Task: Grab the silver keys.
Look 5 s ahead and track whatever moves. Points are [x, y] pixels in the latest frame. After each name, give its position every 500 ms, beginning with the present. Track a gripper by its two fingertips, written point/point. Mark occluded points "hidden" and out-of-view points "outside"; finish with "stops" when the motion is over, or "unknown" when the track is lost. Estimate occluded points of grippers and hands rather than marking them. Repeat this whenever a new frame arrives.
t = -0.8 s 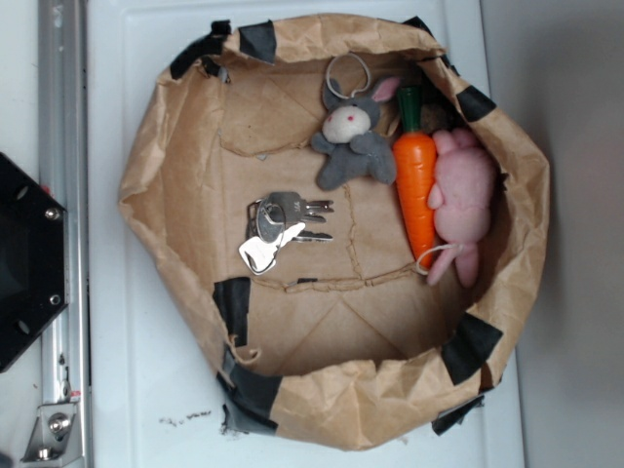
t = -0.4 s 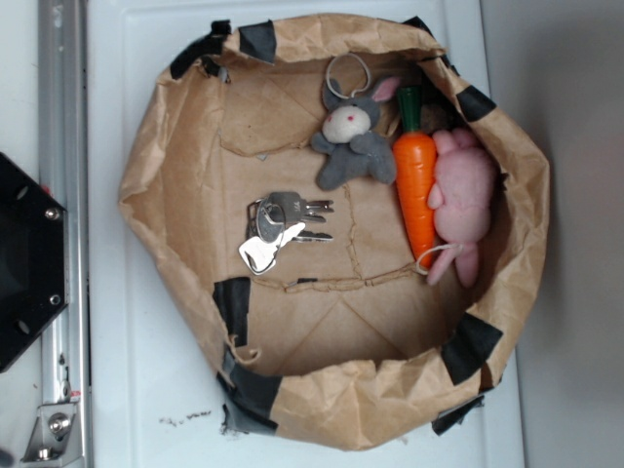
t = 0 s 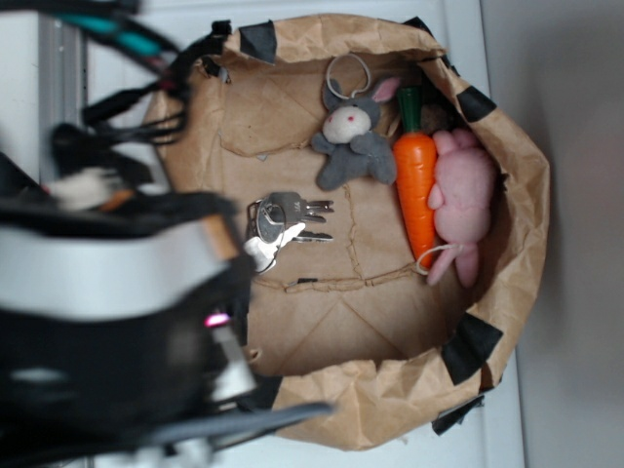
robot's right gripper: [166, 204]/[212, 334] [302, 127]/[397, 195] [301, 123]/[396, 189] [286, 156]/[372, 213] [259, 184]/[341, 235] [257, 170]/[338, 220] [257, 170]/[338, 220] [240, 209]/[313, 260] [226, 212]/[294, 261] [239, 211]/[305, 260] [247, 217]/[311, 264]

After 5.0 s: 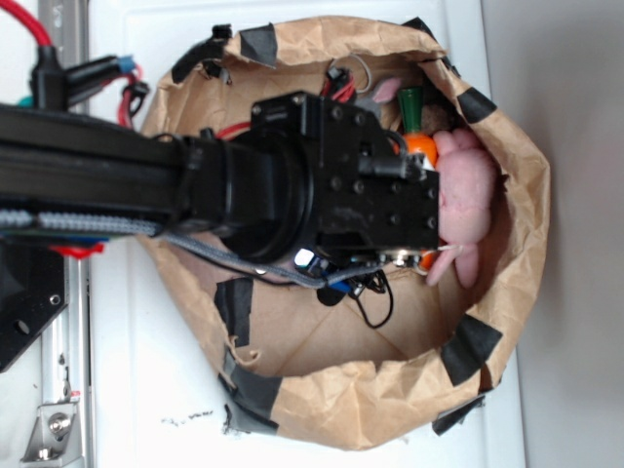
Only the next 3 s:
robot's right gripper: [247, 217]/[311, 264] [270, 231]/[302, 254] [274, 236]/[292, 249] [270, 238]/[288, 251] [305, 241]/[326, 258] [336, 230]/[361, 251] [324, 230]/[348, 252]

